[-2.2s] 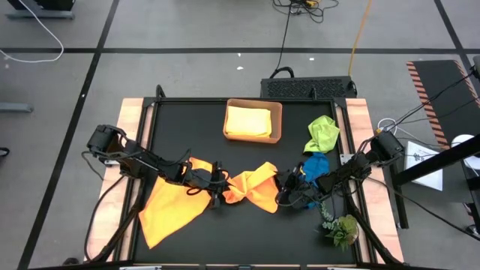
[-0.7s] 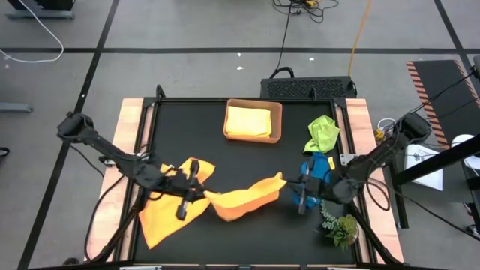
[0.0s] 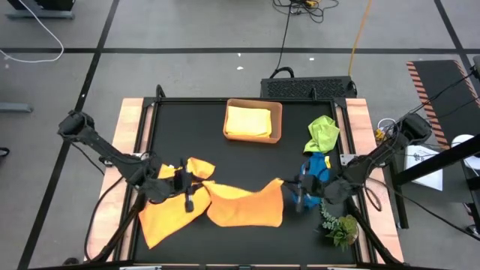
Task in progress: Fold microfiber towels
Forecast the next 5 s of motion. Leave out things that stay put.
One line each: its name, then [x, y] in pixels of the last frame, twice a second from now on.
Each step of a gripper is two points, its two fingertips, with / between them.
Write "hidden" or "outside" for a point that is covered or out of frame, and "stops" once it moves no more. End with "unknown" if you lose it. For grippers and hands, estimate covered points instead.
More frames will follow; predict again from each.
orange microfiber towel: [245, 205] [245, 194] [245, 192] [245, 192] [246, 191] [246, 186] [247, 180] [243, 186] [241, 188] [244, 201] [251, 227]
left gripper: [203, 182]/[203, 184] [205, 166]/[205, 168] [206, 169]/[206, 172] [207, 178]/[207, 180] [208, 186]/[208, 188] [207, 171]/[207, 174] [206, 157]/[206, 159] [209, 180]/[209, 182] [208, 175]/[208, 177] [206, 179]/[206, 182] [205, 201]/[205, 203]
right gripper: [282, 181]/[282, 183] [278, 165]/[278, 167] [280, 166]/[280, 168] [283, 171]/[283, 173] [286, 176]/[286, 178] [284, 166]/[284, 169] [283, 156]/[283, 159] [281, 158]/[281, 160] [281, 160]/[281, 163] [285, 173]/[285, 176] [293, 197]/[293, 199]

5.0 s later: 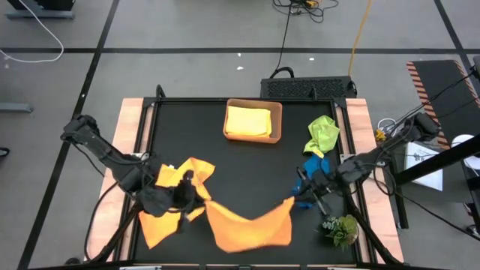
orange microfiber towel: [251, 227] [248, 194] [253, 188] [258, 184] [258, 184] [258, 184] [258, 184] [258, 184] [259, 181] [261, 180] [260, 185]
left gripper: [205, 201]/[205, 203] [211, 170]/[211, 173] [214, 170]/[214, 175] [215, 175]/[214, 184] [216, 191]/[214, 199] [211, 199]/[209, 208] [215, 203]/[211, 213] [219, 208]/[213, 218] [223, 201]/[220, 206] [222, 188]/[219, 192] [217, 195]/[214, 200]
right gripper: [293, 197]/[293, 199] [289, 167]/[289, 169] [291, 157]/[291, 160] [295, 152]/[295, 156] [293, 152]/[293, 157] [287, 152]/[290, 158] [275, 169]/[277, 174] [263, 186]/[263, 191] [264, 188]/[264, 193] [265, 191]/[265, 195] [265, 194]/[265, 197]

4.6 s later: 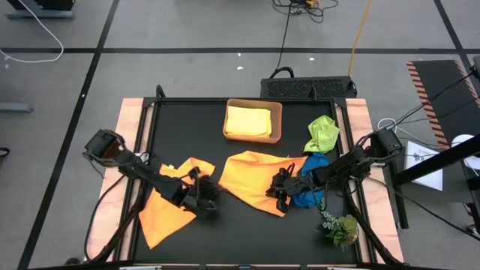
orange microfiber towel: [262, 180] [260, 186] [260, 186] [260, 186] [261, 185] [260, 184] [259, 187] [255, 197] [249, 197] [244, 196] [239, 195]
left gripper: [221, 185]/[219, 189] [216, 197]/[213, 203] [218, 198]/[215, 205] [222, 197]/[218, 206] [225, 197]/[222, 204] [226, 200]/[224, 202] [228, 200]/[228, 202] [233, 196]/[233, 198] [228, 189]/[229, 191] [224, 183]/[225, 184] [220, 176]/[221, 178]
right gripper: [265, 191]/[265, 195] [265, 194]/[265, 198] [265, 194]/[265, 199] [265, 194]/[265, 199] [265, 194]/[265, 199] [268, 191]/[268, 196] [262, 191]/[263, 197] [266, 204]/[269, 210] [262, 203]/[264, 209] [257, 202]/[259, 208] [253, 200]/[254, 207]

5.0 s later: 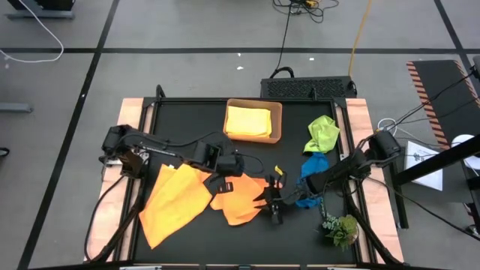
left gripper: [220, 176]/[221, 178] [215, 179]/[218, 180] [210, 181]/[216, 183] [209, 183]/[214, 187] [211, 183]/[214, 192] [213, 184]/[217, 192] [214, 187]/[217, 193] [216, 189]/[218, 192] [217, 190]/[218, 191] [212, 183]/[213, 185] [207, 176]/[208, 178]
right gripper: [253, 200]/[254, 207] [247, 206]/[250, 213] [241, 212]/[245, 219] [236, 213]/[242, 222] [233, 212]/[239, 223] [233, 214]/[240, 225] [233, 214]/[240, 225] [234, 218]/[241, 229] [233, 218]/[239, 229] [237, 216]/[242, 224] [242, 214]/[245, 220]

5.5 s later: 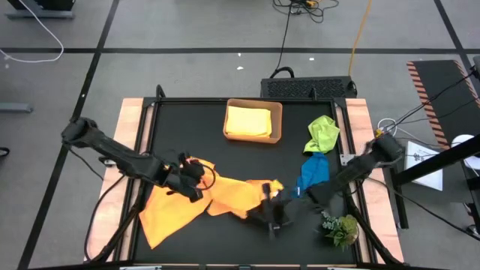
orange microfiber towel: [239, 195] [239, 197] [241, 198] [245, 195] [248, 187] stops
left gripper: [203, 170]/[203, 172] [191, 179]/[192, 181] [185, 184]/[186, 186] [201, 171]/[202, 172] [204, 162]/[205, 164] [203, 156]/[205, 157] [203, 165]/[205, 166] [203, 174]/[205, 175] [204, 191]/[205, 192] stops
right gripper: [247, 212]/[247, 215] [270, 203]/[270, 205] [287, 191]/[287, 193] [284, 171]/[284, 173] [287, 157]/[287, 160] [292, 147]/[292, 149] [289, 156]/[289, 158] [287, 164]/[287, 167] [285, 181]/[285, 183] [287, 170]/[287, 172] [288, 177]/[288, 180]

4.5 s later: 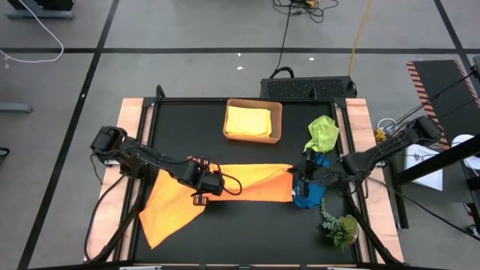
orange microfiber towel: [173, 200] [173, 200] [173, 200] [173, 200] [172, 196] [171, 192] stops
left gripper: [205, 190]/[207, 191] [206, 192]/[207, 194] [205, 192]/[206, 195] [203, 186]/[204, 195] [203, 179]/[203, 189] [203, 173]/[203, 183] [202, 169]/[202, 180] [201, 169]/[201, 180] [200, 170]/[199, 181] [206, 182]/[204, 192] [210, 190]/[207, 200]
right gripper: [287, 170]/[287, 172] [288, 177]/[288, 180] [288, 182]/[288, 186] [286, 179]/[286, 187] [284, 175]/[284, 183] [282, 171]/[281, 179] [282, 168]/[280, 176] [282, 166]/[280, 174] [282, 164]/[280, 173] [282, 183]/[284, 192] [284, 191]/[287, 200]

